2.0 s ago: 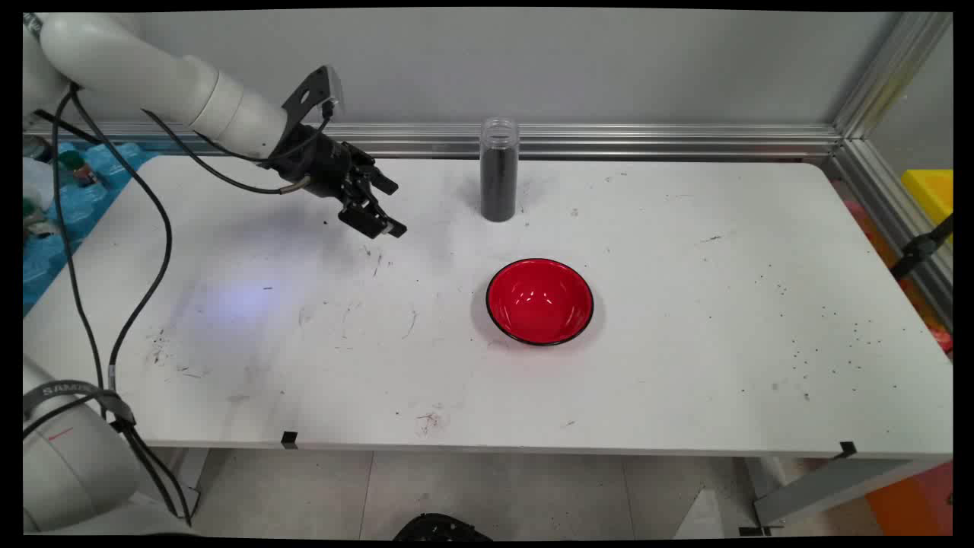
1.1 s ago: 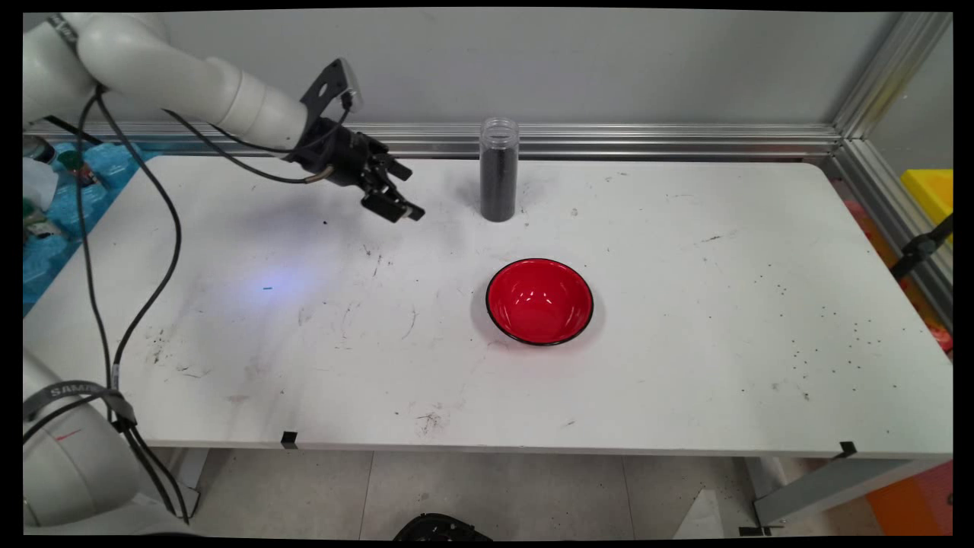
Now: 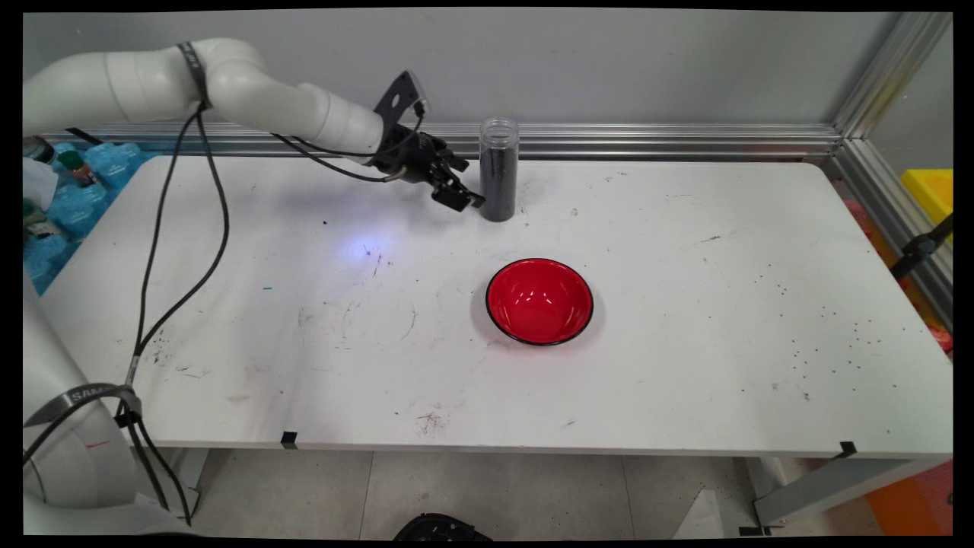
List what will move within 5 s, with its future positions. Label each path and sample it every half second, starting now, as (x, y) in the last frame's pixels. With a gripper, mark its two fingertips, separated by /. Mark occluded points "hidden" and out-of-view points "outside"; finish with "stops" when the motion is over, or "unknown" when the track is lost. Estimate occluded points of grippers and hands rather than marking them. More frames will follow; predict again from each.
clear bottle of dark beans: (499, 170) (499, 170) (499, 170) (499, 170) (499, 162) (499, 153) (508, 136) (517, 118) (524, 131) (531, 155) (534, 180)
black robot gripper: (481, 201)/(466, 166) (495, 204)/(480, 171) (504, 210)/(490, 177) (508, 213)/(496, 181) (508, 205)/(499, 175) (508, 195)/(502, 168) (515, 180)/(508, 150) (522, 164)/(514, 131) (524, 170)/(522, 125) (526, 182)/(535, 132) (527, 189)/(548, 152)

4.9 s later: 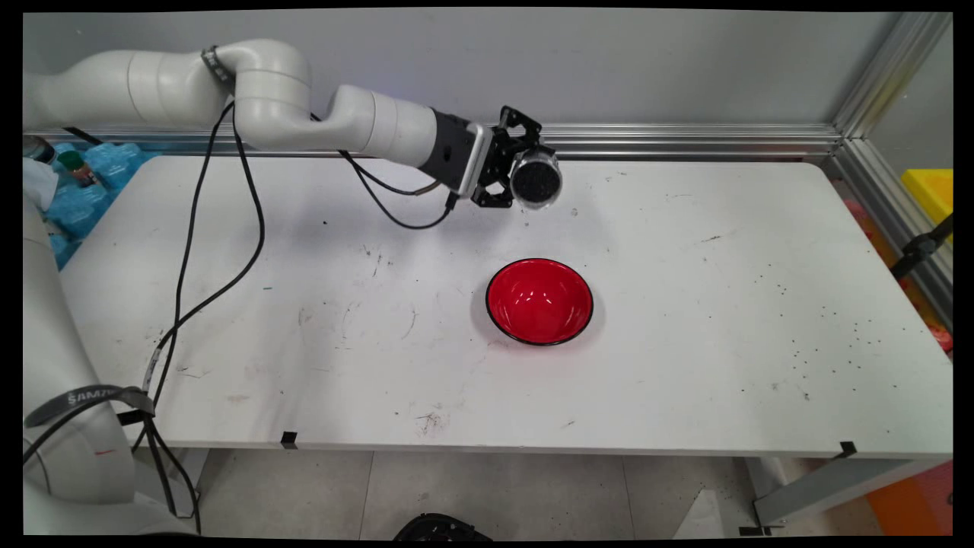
clear bottle of dark beans: (534, 177) (533, 201) (533, 218) (530, 218) (534, 211) (540, 206) (548, 205) (553, 209) (558, 211) stops
black robot gripper: (527, 187)/(548, 149) (527, 200)/(551, 167) (527, 204)/(551, 180) (527, 200)/(550, 180) (533, 190)/(554, 170) (543, 181)/(563, 162) (554, 178)/(575, 162) (562, 180)/(580, 166) (570, 181)/(585, 169) (574, 183)/(589, 170) (578, 183)/(593, 172)

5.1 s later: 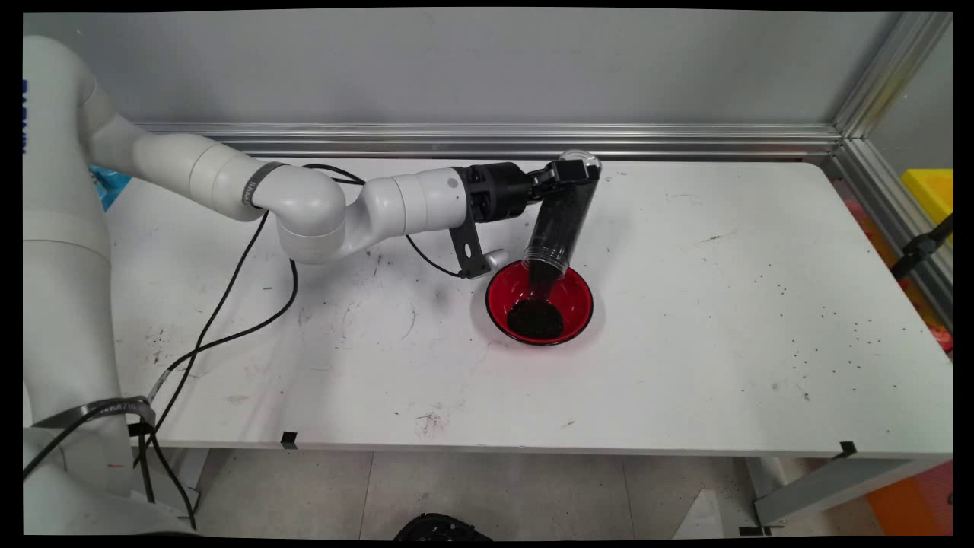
clear bottle of dark beans: (565, 215) (567, 214) (570, 213) (571, 214) (565, 218) (557, 214) (551, 196) (540, 175) (524, 166) stops
black robot gripper: (578, 183)/(594, 172) (581, 181)/(596, 171) (584, 180)/(599, 169) (584, 182)/(598, 169) (574, 191)/(587, 174) (557, 198)/(573, 172) (543, 204)/(561, 165) (534, 204)/(541, 159) (520, 206)/(520, 166) (517, 209)/(513, 173) (522, 215)/(514, 181)

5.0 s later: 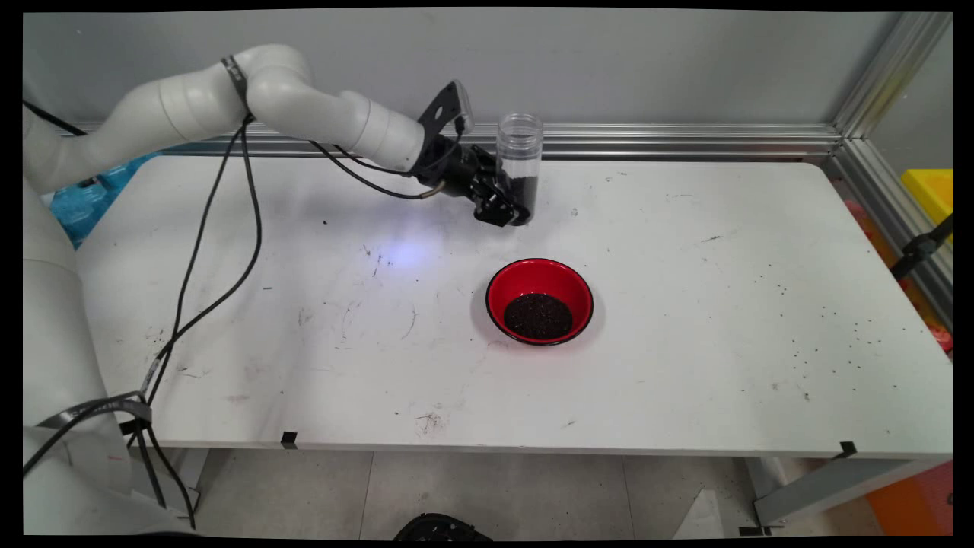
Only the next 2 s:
clear bottle of dark beans: (517, 170) (530, 176) (534, 184) (537, 190) (541, 196)
black robot gripper: (522, 215)/(514, 181) (538, 218)/(528, 186) (542, 228)/(533, 195) (542, 234)/(534, 201) (543, 240)/(535, 206)

